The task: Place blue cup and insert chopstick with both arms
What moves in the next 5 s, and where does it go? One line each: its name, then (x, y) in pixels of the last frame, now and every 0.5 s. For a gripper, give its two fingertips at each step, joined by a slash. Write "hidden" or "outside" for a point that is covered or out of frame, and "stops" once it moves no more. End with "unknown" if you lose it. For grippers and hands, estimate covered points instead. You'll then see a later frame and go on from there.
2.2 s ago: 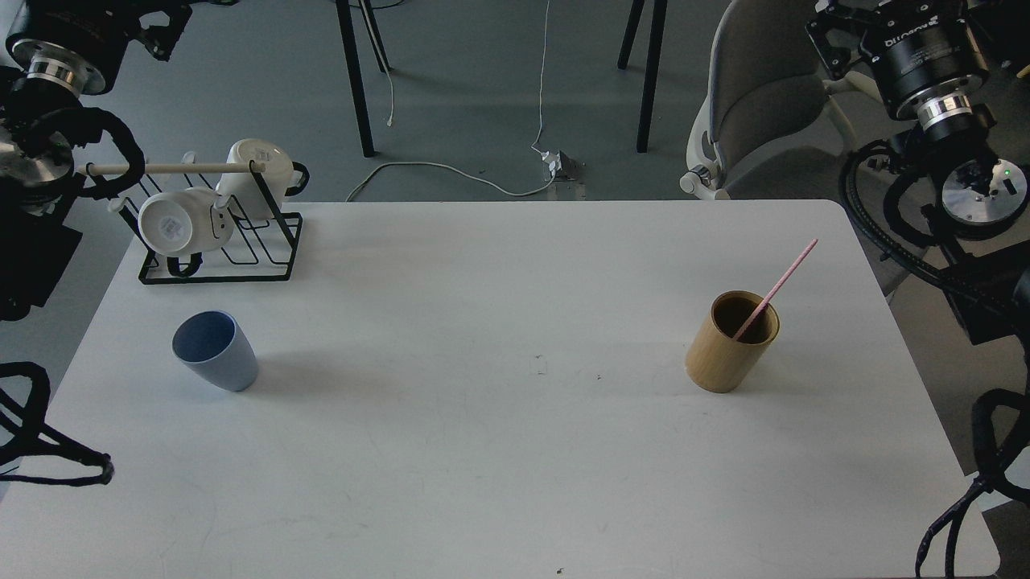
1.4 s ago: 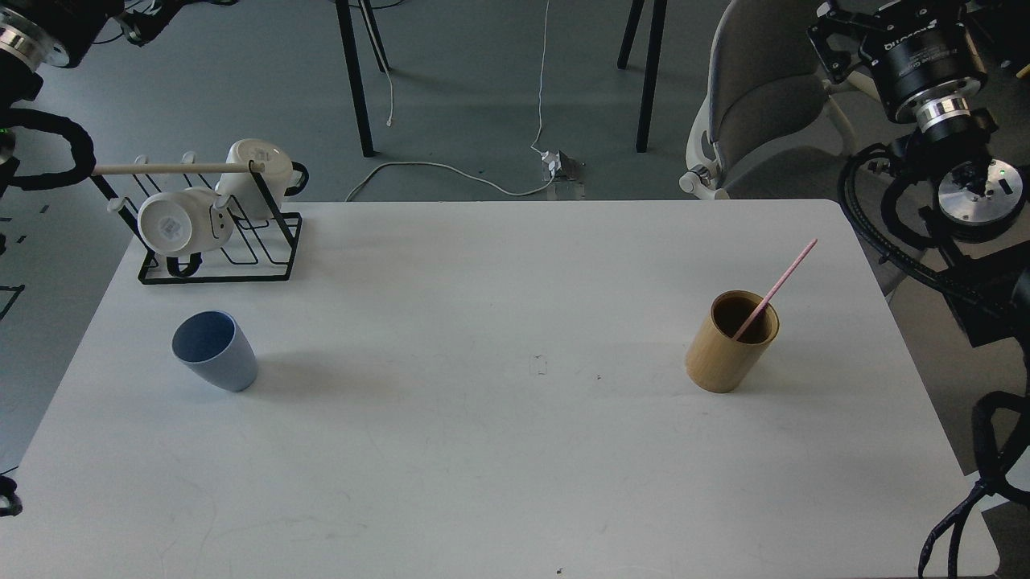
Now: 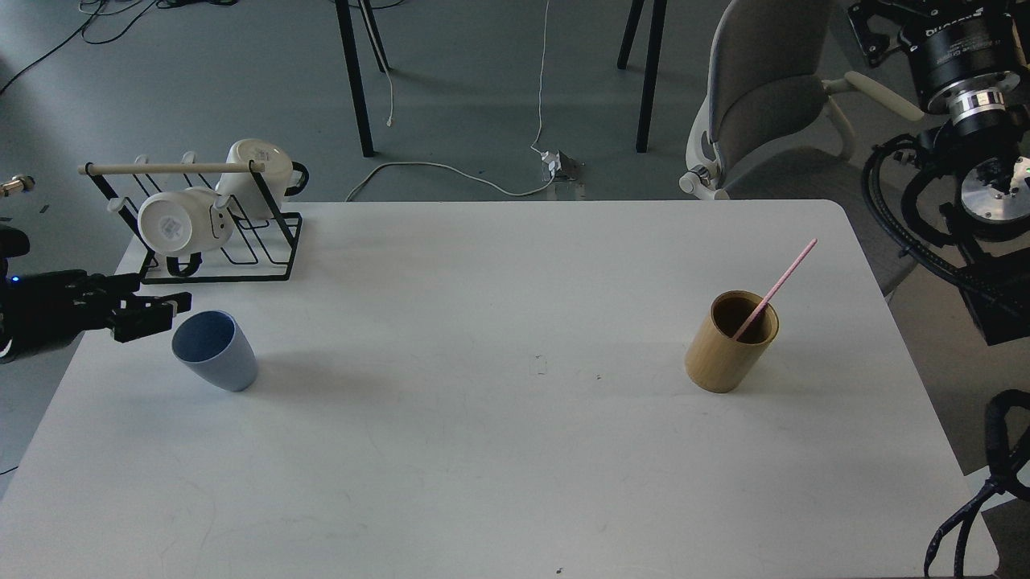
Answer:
blue cup: (214, 351) (214, 351) (214, 351) (233, 333) (356, 284) (482, 294) (533, 369) stops
robot's left gripper: (181, 290)/(136, 271) (202, 305)/(161, 291) (193, 315)/(181, 312) (194, 321)/(194, 321) (314, 223)/(313, 222) (568, 269)/(567, 268) (535, 333)/(534, 330) (532, 339)/(527, 330) (568, 282)/(527, 242) outside/(450, 16) outside/(302, 14)
robot's right gripper: outside outside outside outside outside outside outside outside outside outside (850, 60)/(889, 90)

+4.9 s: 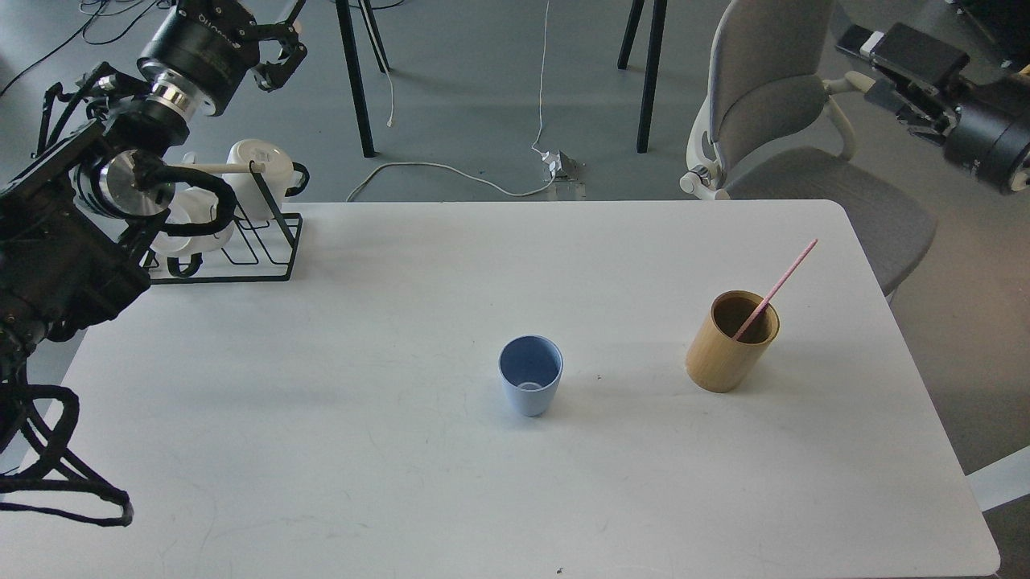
pink chopstick: (766, 301) (766, 301) (766, 301) (765, 296) (766, 243) (751, 120) (612, 209) (536, 289) (534, 327) (521, 339) (521, 339)
robot's left gripper: outside/(303, 2) outside/(309, 22) outside/(311, 25) outside/(302, 25) outside/(299, 25) outside/(298, 22) outside/(298, 22) outside/(297, 24) outside/(302, 25) outside/(295, 23) outside/(293, 19)
robot's right gripper: (849, 30)/(877, 75) (811, 226)/(849, 232) (765, 258)/(785, 262) (767, 258)/(767, 258) (786, 188)/(786, 188) (701, 36)/(701, 36) (555, 182)/(555, 182) (527, 245)/(528, 245) (511, 270)/(549, 263) (542, 112)/(591, 125) outside/(769, 1)

